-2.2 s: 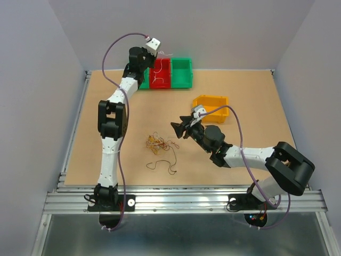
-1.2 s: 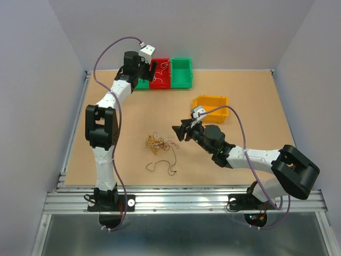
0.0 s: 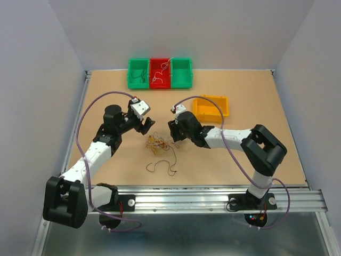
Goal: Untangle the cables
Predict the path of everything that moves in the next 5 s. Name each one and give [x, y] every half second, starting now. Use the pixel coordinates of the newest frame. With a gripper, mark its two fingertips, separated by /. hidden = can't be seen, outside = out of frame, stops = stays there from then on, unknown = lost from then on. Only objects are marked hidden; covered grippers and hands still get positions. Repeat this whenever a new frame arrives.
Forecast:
white cable: [162, 142] [162, 142] [163, 141] [163, 140] [166, 135] [168, 134] [169, 132] [173, 116] [178, 87] [183, 58] [189, 67]
dark brown cable: [164, 159] [164, 159] [164, 159] [164, 159] [165, 157] [168, 156] [168, 155] [167, 152] [166, 149] [166, 149] [169, 151]
yellow cable: [155, 144] [155, 144] [155, 144] [155, 144] [159, 143] [165, 142] [167, 141] [170, 135] [170, 130] [170, 130] [174, 135]
red cable: [163, 143] [163, 143] [164, 143] [164, 142] [165, 139] [169, 139] [170, 138] [172, 132] [170, 128] [170, 127] [173, 131]
robot's left gripper: [145, 110]/[155, 121] [149, 112]/[157, 124] [149, 113]/[158, 125] [150, 113]/[158, 125] [152, 114]/[160, 126] [162, 114]/[168, 127] [172, 121]/[175, 129] [171, 121]/[174, 128] [171, 120]/[174, 127] [171, 120]/[175, 128] [167, 117]/[172, 126]
robot's right gripper: [172, 134]/[179, 130] [175, 130]/[175, 130] [174, 133]/[182, 129] [179, 136]/[179, 136] [174, 119]/[174, 119] [173, 123]/[173, 123] [171, 123]/[171, 123] [172, 91]/[172, 91] [183, 49]/[183, 49] outside outside

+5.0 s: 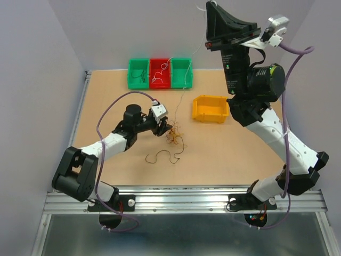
white cable: [189, 67] [182, 78] [179, 82] [182, 92] [189, 87] [191, 80] [189, 73] [189, 73] [187, 75] [181, 79] [171, 74]
robot's left gripper: [167, 117]/[172, 126] [161, 108]/[169, 120] [169, 115]/[169, 115] [167, 106]/[167, 106] [162, 108]/[169, 116] [161, 106]/[169, 116] [168, 109]/[175, 121] [174, 110]/[180, 120] [183, 113]/[183, 113] [175, 60]/[175, 60] [174, 42]/[174, 42]
robot's right gripper: outside [200, 40]/[200, 40] [193, 43]/[193, 43] [196, 87]/[196, 87] [195, 83]/[195, 83] [210, 38]/[210, 38] [203, 34]/[203, 34] [202, 34]/[202, 34] [204, 34]/[204, 34] [207, 85]/[207, 85] [179, 86]/[179, 86]

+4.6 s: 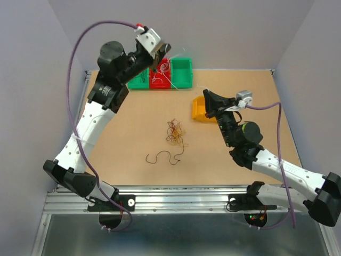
white cable: [176, 75] [171, 74] [166, 73] [163, 76] [163, 76] [161, 76] [159, 77] stops
robot's left gripper: [171, 46]/[171, 46] [174, 49]/[174, 49] [156, 54]/[156, 54] [161, 65]/[161, 65] [159, 61]/[164, 65] [148, 60]/[155, 64] [142, 56]/[149, 60] [145, 58]/[151, 62] [143, 72]/[151, 76] [133, 79]/[143, 84] [132, 74]/[140, 80]
robot's right gripper: [204, 89]/[204, 89] [178, 83]/[178, 83] [176, 72]/[176, 72] [169, 68]/[169, 68] [171, 64]/[171, 64] [168, 61]/[168, 61] [163, 66]/[167, 66] [164, 65]/[170, 65] [176, 72]/[182, 71] [188, 85]/[195, 84] [190, 84]/[198, 82]

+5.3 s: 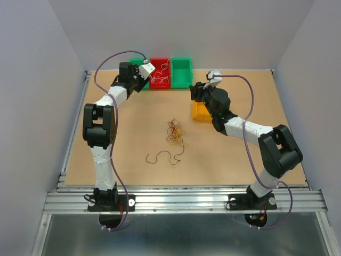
robot's left gripper: [136, 77]/[143, 84] [140, 81]/[144, 86] [140, 80]/[140, 80] [137, 72]/[137, 72] [152, 66]/[152, 66] [159, 79]/[159, 79] [153, 76]/[160, 81] [146, 75]/[157, 84] [160, 114]/[167, 122] [166, 132]/[170, 138] [171, 132]/[171, 132]
robot's right gripper: [191, 85]/[198, 84] [191, 85]/[198, 84] [190, 85]/[198, 84] [190, 86]/[197, 84] [190, 86]/[197, 85] [189, 87]/[195, 86] [188, 88]/[194, 87] [188, 110]/[195, 108] [186, 124]/[193, 121] [188, 126]/[194, 122] [184, 130]/[189, 125]

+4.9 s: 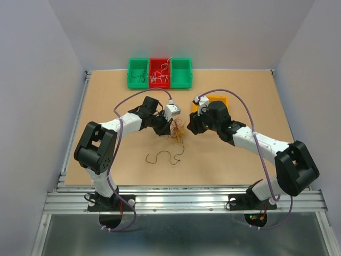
dark brown cable: [169, 151] [167, 148] [166, 146] [166, 147] [166, 148] [166, 148] [166, 148] [163, 140] [146, 84] [119, 82] [124, 80]
yellow cable: [179, 133] [175, 132] [171, 131] [169, 132] [168, 133] [168, 133] [168, 132] [167, 127] [163, 98] [157, 111] [133, 114]
red cable: [176, 128] [173, 126] [169, 126] [166, 129] [165, 129] [165, 129] [165, 127] [164, 121] [156, 92] [140, 101] [132, 104]
robot's left gripper: [171, 133]/[171, 133] [170, 126]/[170, 126] [167, 124]/[167, 124] [164, 123]/[167, 128] [155, 122]/[160, 128] [160, 127]/[162, 130] [162, 127]/[162, 127] [159, 123]/[159, 123] [126, 63]/[126, 63] [87, 25]/[87, 25] [110, 42]/[110, 42]
robot's right gripper: [186, 127]/[192, 123] [180, 136]/[186, 129] [177, 129]/[178, 128] [177, 130]/[178, 129] [177, 130]/[178, 128] [176, 130]/[178, 128] [174, 131]/[177, 127] [176, 126]/[176, 126] [189, 120]/[189, 120] [190, 130]/[190, 130] [184, 134]/[191, 126]

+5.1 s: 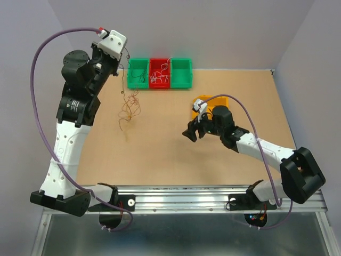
dark brown cable: [125, 80] [140, 82] [148, 78] [152, 75] [152, 90] [152, 108] [156, 112] [156, 113] [156, 116] stops
yellow cable: [128, 115] [123, 116] [125, 118] [126, 119] [129, 120] [131, 120] [133, 121] stops
red cable: [131, 105] [132, 112] [135, 113] [136, 114] [136, 115] stops
robot's left gripper: [118, 47]/[118, 47] [145, 59]/[145, 59] [148, 42]/[148, 42] [154, 42]/[154, 42] [142, 37]/[142, 37] [152, 101]/[152, 101] [162, 107]/[162, 107] [163, 109]/[163, 109] [164, 113]/[164, 113] [166, 114]/[166, 114] [167, 115]/[167, 115]
robot's right gripper: [181, 134]/[188, 124] [160, 122]/[165, 109] [143, 116]/[148, 105] [136, 108]/[140, 101] [143, 109]/[143, 109] [157, 107]/[157, 107] [160, 110]/[160, 110] [162, 112]/[162, 112] [161, 117]/[161, 117] stops

